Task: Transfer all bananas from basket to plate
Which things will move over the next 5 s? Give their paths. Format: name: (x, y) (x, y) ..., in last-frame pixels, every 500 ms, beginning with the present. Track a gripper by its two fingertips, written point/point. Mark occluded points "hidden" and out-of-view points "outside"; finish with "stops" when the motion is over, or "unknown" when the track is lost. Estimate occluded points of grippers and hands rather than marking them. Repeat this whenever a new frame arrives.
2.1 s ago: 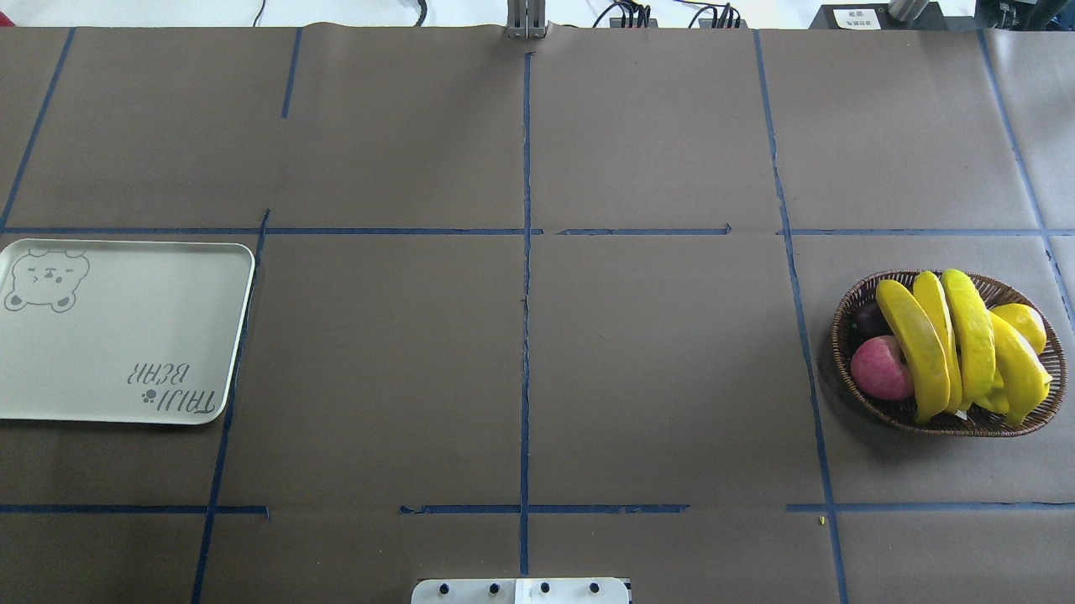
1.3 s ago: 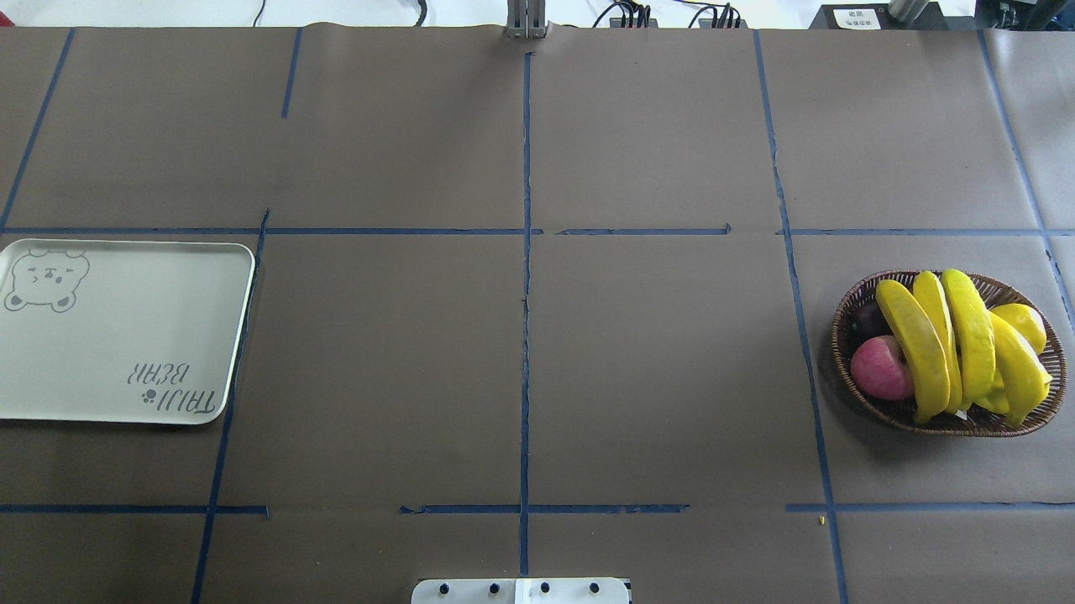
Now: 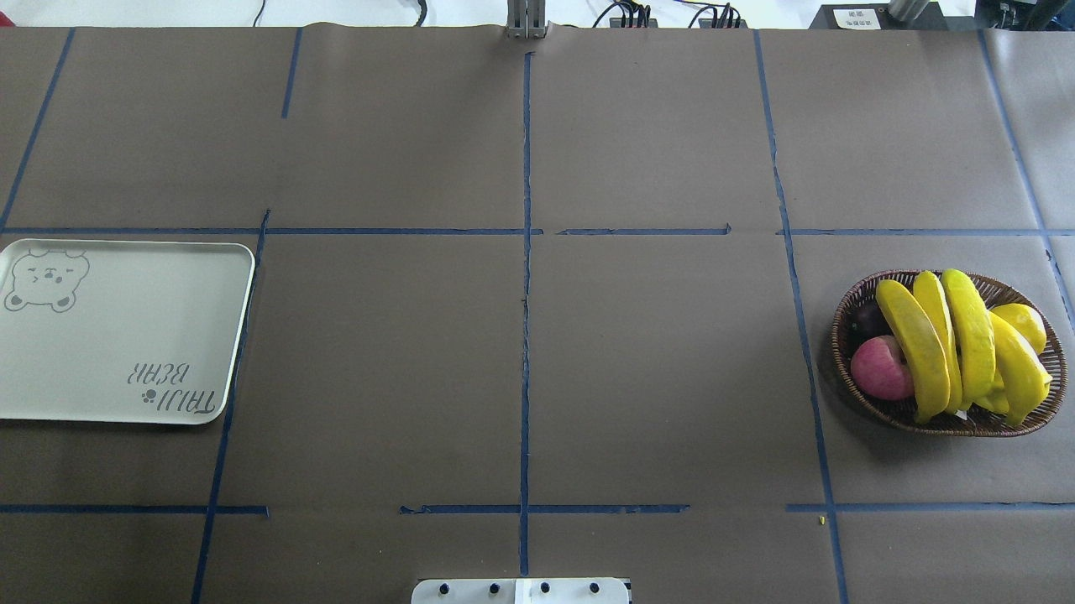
yellow banana: (917, 347) (917, 347) (917, 347) (917, 347) (917, 347) (917, 347) (917, 347) (917, 347) (919, 345) (927, 330) (845, 303)
robot's right gripper: outside outside outside (1034, 227)/outside (946, 292)/(1022, 289) (901, 333)/(971, 327) (886, 352)/(956, 342) (886, 363)/(955, 353) (897, 363)/(938, 357) (919, 339)/(949, 335) (895, 309)/(923, 306)

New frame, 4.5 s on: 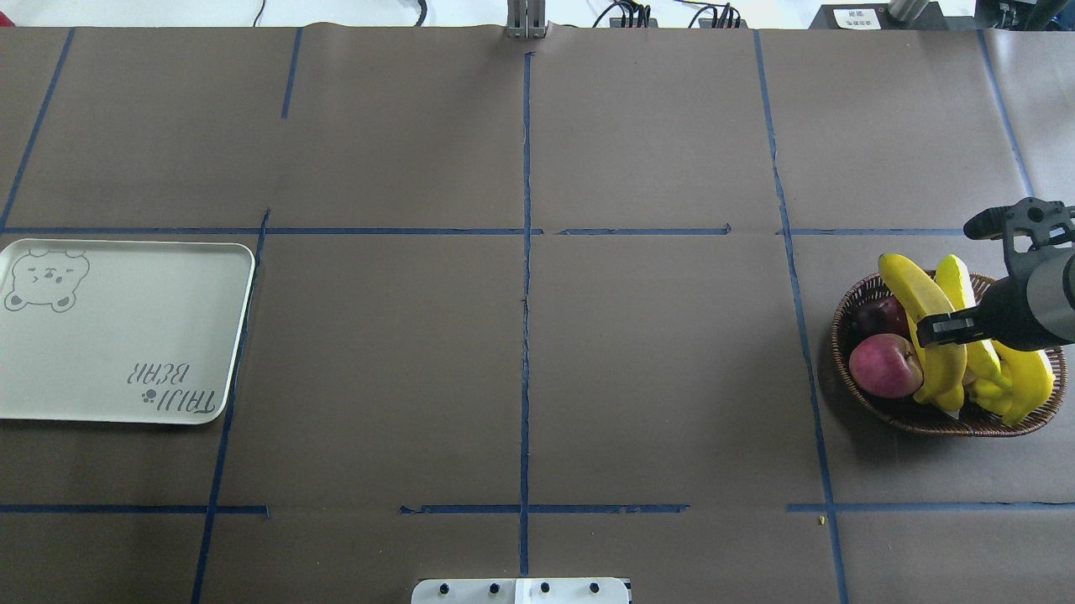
yellow banana: (929, 331) (847, 304) (766, 278) (684, 264) (599, 300) (532, 327) (522, 327) (521, 330) (521, 331) (531, 330) (489, 304)
robot's left gripper: outside outside outside outside/(44, 129) (205, 157)/(252, 105) (391, 197)/(440, 133) (461, 252)/(513, 193) (499, 299)/(553, 244) (517, 302)/(558, 260) (529, 294)/(549, 275) (501, 271)/(520, 252)
robot's right gripper: (918, 340)/(948, 336) (898, 310)/(926, 308) (757, 265)/(785, 270) (631, 276)/(659, 286) (546, 330)/(574, 339) (519, 343)/(547, 351) (510, 344)/(539, 352) (508, 345)/(537, 353) (507, 345)/(536, 352) (495, 340)/(550, 355) (489, 335)/(560, 354)

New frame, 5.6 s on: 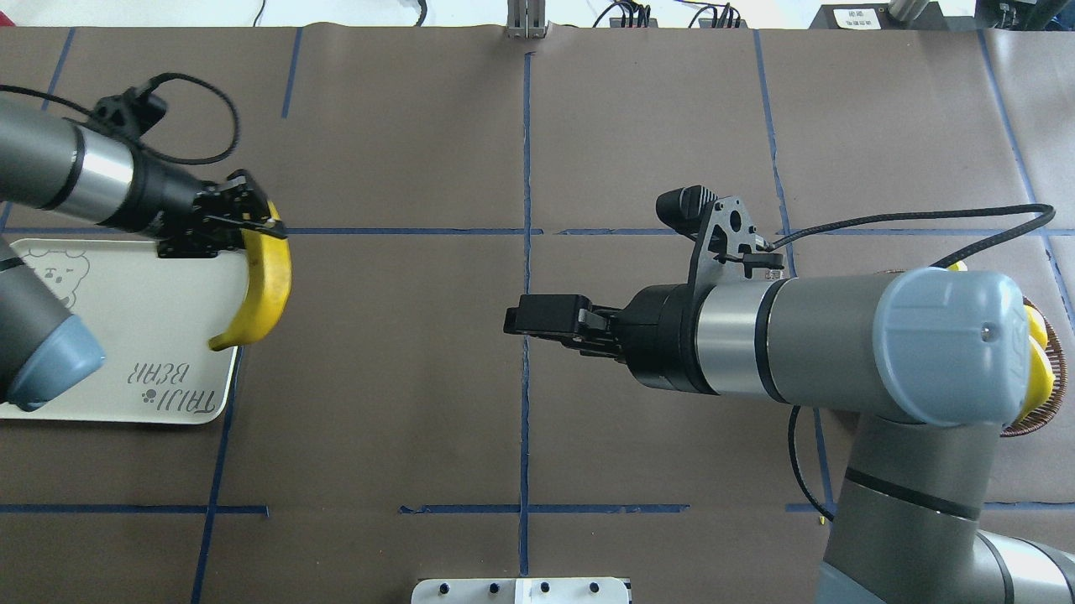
yellow banana: (260, 279) (184, 294) (107, 309) (30, 324) stops
robot's left gripper: (281, 243)/(299, 230) (94, 285)/(115, 278) (42, 297)/(64, 291) (24, 303)/(48, 299) (7, 296)/(48, 290) outside/(55, 258) (10, 255)/(73, 233) (17, 250)/(79, 228) (27, 249)/(88, 224) (31, 249)/(92, 224) (37, 252)/(98, 226)
robot's right gripper: (508, 322)/(578, 343) (549, 301)/(616, 323) (583, 274)/(650, 297) (592, 262)/(659, 286) (617, 236)/(684, 262) (742, 227)/(808, 241) (906, 294)/(973, 292) (1018, 355)/outside (1046, 367)/outside (1036, 356)/outside (1024, 352)/(1073, 357)

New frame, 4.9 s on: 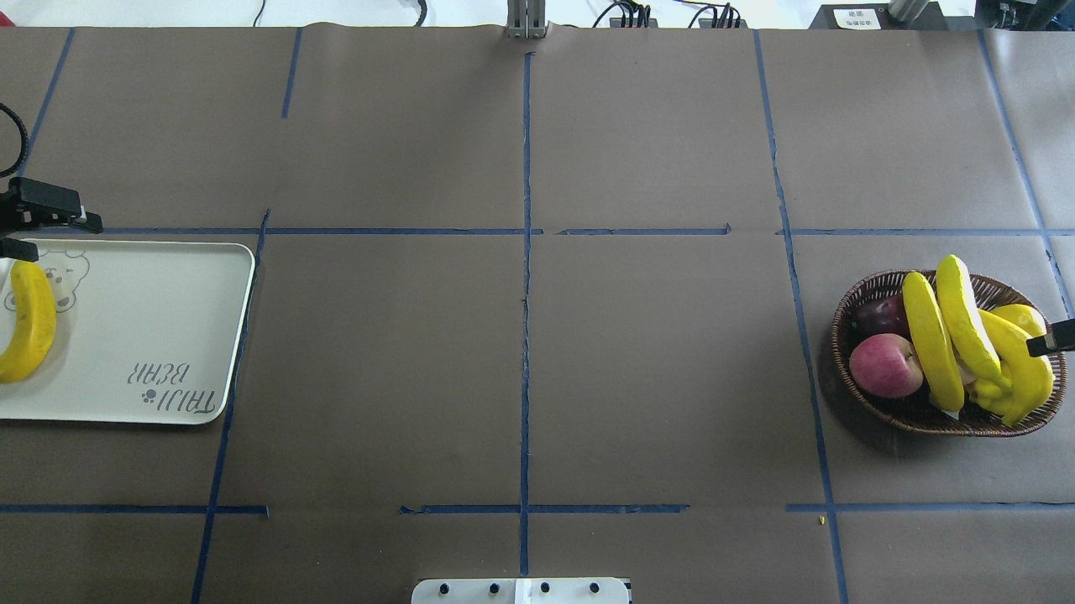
yellow banana: (1018, 362) (1018, 362) (1018, 362) (1018, 361) (1018, 359) (1029, 327) (1054, 267) (976, 226) (817, 200) (659, 176) (569, 237)
yellow banana: (966, 320) (966, 320) (966, 320) (966, 320) (966, 320) (966, 310) (956, 280) (949, 265) stops
robot's left gripper: (36, 252)/(97, 226) (42, 249)/(102, 224) (44, 248)/(105, 223) (46, 246)/(107, 221) (48, 245)/(108, 220) (49, 244)/(109, 219) (52, 245)/(112, 220) (58, 242)/(118, 216) (96, 223)/(151, 190) (181, 179)/(230, 130) (326, 210)/(374, 152)
robot's right gripper: (1026, 350)/outside (1011, 360)/(1062, 364) (1008, 361)/(1057, 365) (1007, 364)/(1048, 367) (1014, 364)/(1035, 366) (1053, 324)/(1073, 326) outside outside (870, 146)/(890, 156) (651, 195)/(675, 206) (524, 286)/(551, 293)

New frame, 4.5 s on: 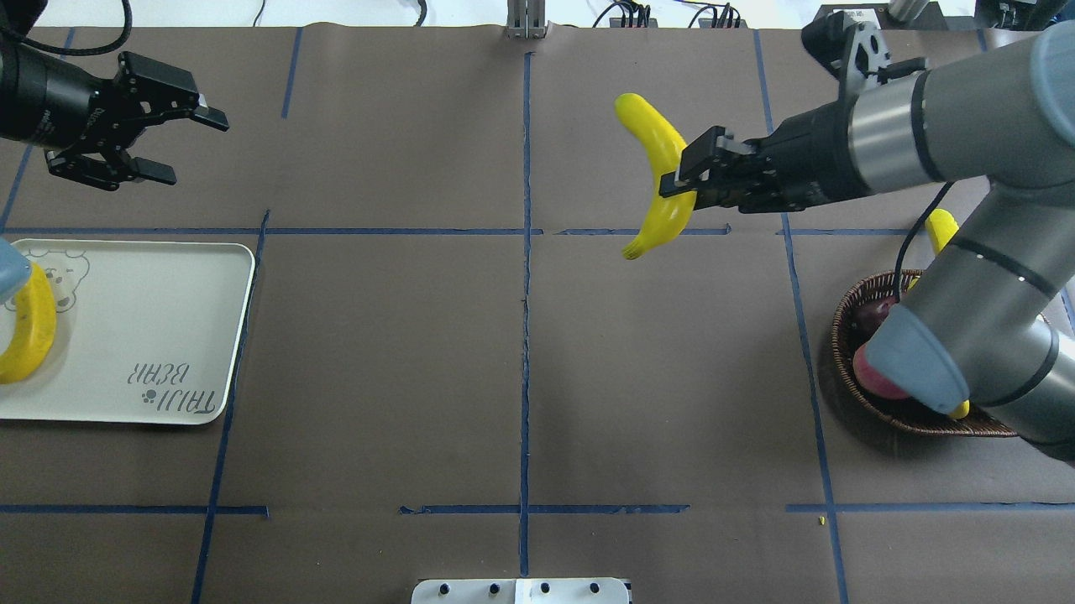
yellow banana: (662, 174) (572, 235) (485, 294) (481, 298) (458, 287) (434, 274) (361, 270) (217, 301) (90, 327) (77, 325) (86, 327)
robot's left gripper: (176, 179)/(226, 131) (322, 210)/(370, 152) (420, 244)/(469, 186) (454, 277)/(503, 224) (481, 278)/(507, 250) (474, 258)/(494, 236) (372, 242)/(392, 224) (177, 288)/(200, 279) (94, 306)/(118, 299) (74, 303)/(106, 295) (63, 284)/(128, 267)
robot's right gripper: (656, 192)/(680, 203) (527, 284)/(553, 291) (480, 323)/(508, 328) (475, 327)/(503, 332) (474, 328)/(503, 333) (462, 327)/(526, 339) (481, 321)/(551, 335) (536, 282)/(604, 300) (558, 266)/(624, 287) (570, 260)/(635, 281) (667, 227)/(729, 251)

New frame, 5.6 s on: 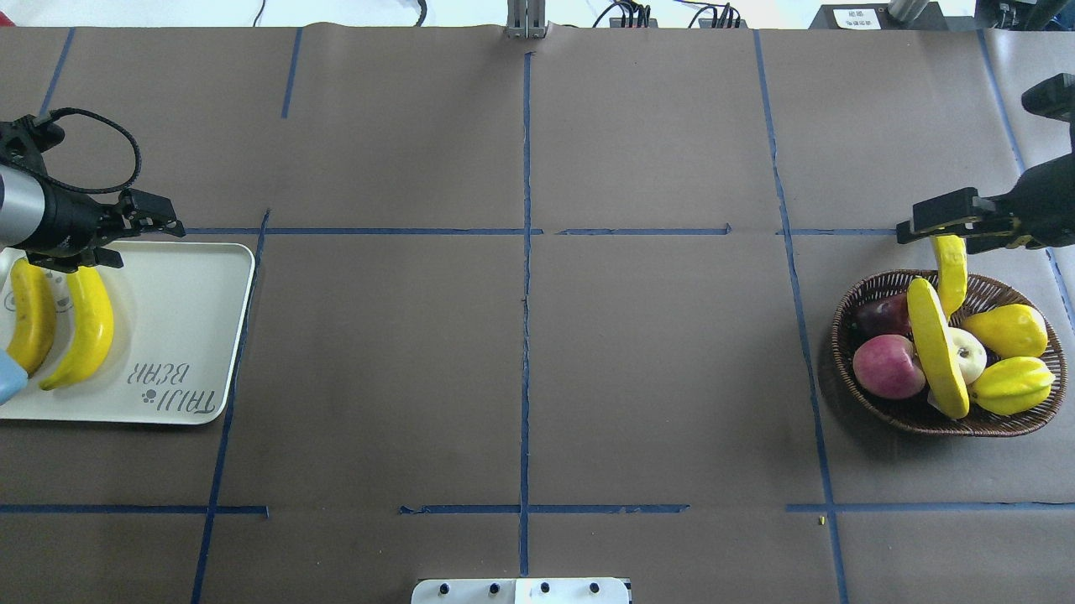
yellow banana: (949, 265) (949, 265) (949, 265) (949, 265) (949, 265) (949, 265) (953, 265) (995, 228) (1031, 172) (896, 179) (778, 200)
robot's left gripper: (120, 259)/(178, 231) (132, 253)/(189, 222) (137, 252)/(193, 220) (138, 252)/(195, 220) (140, 254)/(196, 222) (140, 254)/(196, 222) (140, 254)/(196, 222) (138, 256)/(194, 224) (141, 255)/(198, 223) (154, 248)/(210, 216) (194, 227)/(247, 190)
robot's right gripper: (902, 236)/(967, 246) (931, 225)/(1003, 241) (947, 244)/(1019, 248) (930, 269)/(1000, 267) (921, 280)/(989, 277) (924, 283)/(991, 279) (933, 283)/(984, 280) (969, 257)/(996, 255) (1037, 189)/(1067, 188) (892, 203)/(919, 204) (663, 265)/(685, 272)

